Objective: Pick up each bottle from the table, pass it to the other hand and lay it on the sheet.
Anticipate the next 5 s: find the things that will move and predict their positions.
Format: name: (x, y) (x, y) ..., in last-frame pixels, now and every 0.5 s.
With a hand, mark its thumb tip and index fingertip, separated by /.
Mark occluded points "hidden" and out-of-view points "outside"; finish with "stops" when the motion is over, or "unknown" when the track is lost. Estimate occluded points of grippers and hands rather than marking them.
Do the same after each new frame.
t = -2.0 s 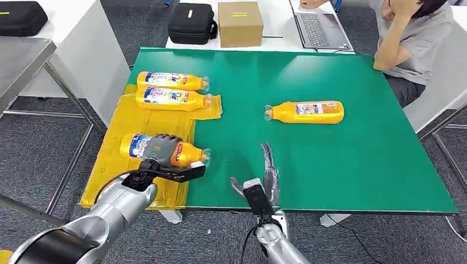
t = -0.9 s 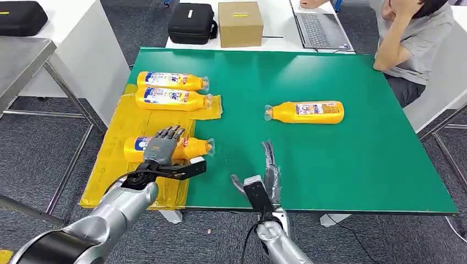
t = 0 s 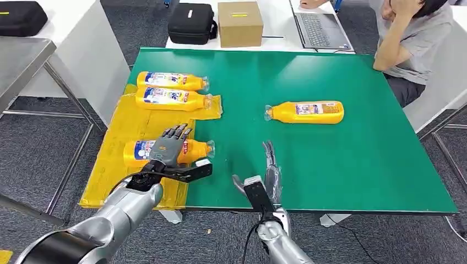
orange detergent bottle: (166, 152) (166, 153) (166, 153) (166, 153) (166, 153) (165, 134) (167, 121) (169, 117) stops
orange detergent bottle: (306, 112) (306, 112) (306, 112) (306, 117) (325, 185) stops
left robot hand: (184, 167)/(191, 128) (206, 177)/(220, 143) (215, 196)/(225, 154) (217, 198)/(215, 152) (210, 209)/(194, 160) (204, 204)/(183, 158) (196, 195)/(168, 153) (185, 182)/(151, 144) (169, 169)/(132, 137) (160, 166)/(121, 138) (153, 167)/(113, 140)
right robot hand: (234, 175)/(264, 142) (237, 177)/(267, 144) (244, 176)/(277, 144) (250, 174)/(289, 140) (261, 187)/(310, 155) (255, 196)/(301, 160) (273, 187)/(330, 154) (287, 177)/(350, 149) (298, 178)/(356, 153) (301, 186)/(348, 159) (311, 195)/(351, 166)
human hand on the left: (307, 7)/(300, 5) (308, 7)/(301, 4) outside (360, 73)/(352, 75) (304, 98)/(292, 101) (230, 122)/(218, 116) (248, 134)/(237, 132) (329, 109)/(317, 114) (366, 44)/(358, 48) (322, 19)/(314, 18) (303, 9)/(295, 7)
human hand on the right: outside outside (377, 74)/(378, 82) (330, 106)/(323, 115) (363, 138)/(366, 148) (361, 136)/(355, 144) (359, 134)/(349, 142) (364, 108)/(359, 119) (374, 71)/(372, 80) (378, 23)/(379, 23) outside

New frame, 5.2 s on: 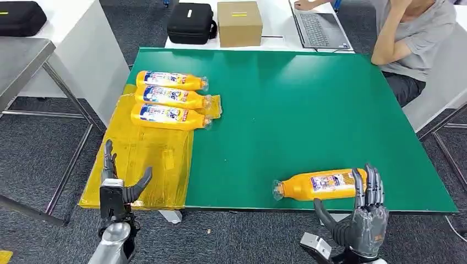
left robot hand: (150, 168)/(110, 141) (151, 166)/(110, 139) (156, 163)/(117, 135) (162, 160)/(123, 131) (169, 157)/(131, 127) (174, 155)/(137, 125) (178, 155)/(142, 123) (181, 155)/(145, 122) (182, 153)/(146, 121) (184, 152)/(148, 120) (188, 151)/(152, 118)
right robot hand: (317, 199)/(355, 169) (332, 209)/(360, 174) (346, 211)/(371, 175) (360, 212)/(383, 176) (355, 211)/(375, 177) (350, 212)/(366, 177) (347, 210)/(363, 174) (346, 206)/(364, 171) (345, 203)/(364, 168) (341, 200)/(360, 164) (336, 201)/(353, 165)

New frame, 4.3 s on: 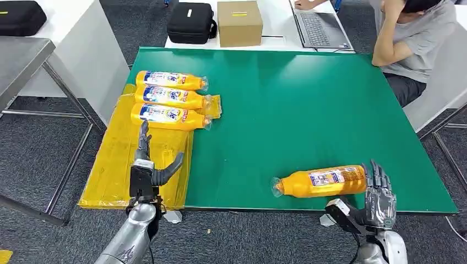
left robot hand: (182, 152)/(146, 120) (186, 151)/(151, 118) (190, 150)/(155, 116) (190, 150)/(156, 115) (190, 150)/(155, 116) (191, 148)/(157, 115) (195, 149)/(162, 115) (197, 150)/(165, 116) (200, 151)/(169, 116) (202, 153)/(172, 116) (203, 153)/(173, 116)
right robot hand: (343, 199)/(363, 164) (338, 200)/(356, 165) (334, 202)/(349, 166) (332, 202)/(346, 166) (338, 197)/(350, 160) (340, 194)/(349, 160) (335, 196)/(345, 160) (335, 196)/(344, 160) (332, 196)/(341, 161) (330, 197)/(338, 161) (329, 196)/(335, 160)
human hand on the left: (303, 9)/(295, 7) (302, 9)/(294, 7) (302, 9)/(294, 7) (302, 9)/(294, 7) (300, 12)/(292, 10) (301, 18)/(293, 16) (300, 18)/(292, 16) (299, 19)/(291, 16) (299, 17)/(291, 15) stops
human hand on the right: outside outside outside outside outside (376, 15)/(382, 1) (376, 14)/(382, 1) (375, 14)/(380, 1) (376, 13)/(380, 1) (378, 10)/(382, 0) (385, 8)/(388, 0)

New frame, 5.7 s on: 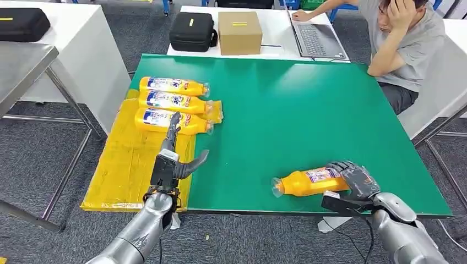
orange detergent bottle: (317, 181) (322, 173) (316, 171) (310, 152) (304, 138) (289, 134) (258, 135) (253, 139) (251, 141) (246, 137) (242, 134)
left robot hand: (207, 150)/(179, 112) (209, 150)/(180, 113) (209, 150)/(179, 113) (218, 155)/(190, 116) (240, 172)/(220, 128) (246, 173)/(226, 128) (247, 165)/(224, 124) (259, 169)/(234, 129) (264, 169)/(237, 128) (265, 162)/(240, 120) (267, 152)/(242, 110)
right robot hand: (332, 192)/(326, 166) (338, 187)/(336, 163) (325, 190)/(336, 163) (312, 171)/(331, 145) (303, 159)/(327, 133) (289, 154)/(312, 129) (262, 156)/(283, 127) (258, 160)/(277, 130) (257, 162)/(275, 132) (251, 158)/(269, 128) (244, 154)/(260, 124)
human hand on the right: (387, 11)/(392, 1) (388, 10)/(393, 0) (396, 7)/(400, 0) outside outside outside outside outside outside outside outside

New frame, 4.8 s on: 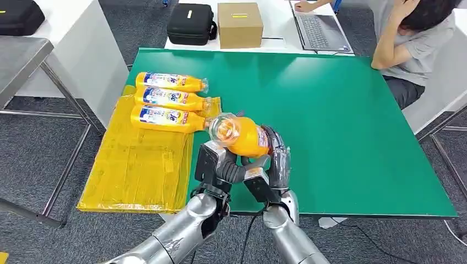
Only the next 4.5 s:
orange detergent bottle: (243, 136) (241, 130) (242, 126) (243, 124) (236, 126) (230, 127) (212, 129) (181, 132) (166, 138) (169, 145)
left robot hand: (267, 157)/(242, 113) (267, 143)/(243, 104) (268, 135)/(248, 101) (267, 136)/(253, 105) (251, 140)/(245, 106) (235, 145)/(238, 107) (214, 148)/(221, 110) (186, 149)/(192, 116) (173, 152)/(178, 124) (177, 160)/(183, 134)
right robot hand: (244, 155)/(261, 126) (243, 150)/(259, 121) (244, 147)/(259, 114) (243, 150)/(266, 111) (239, 161)/(267, 122) (236, 173)/(268, 133) (235, 179)/(269, 142) (239, 179)/(272, 146) stops

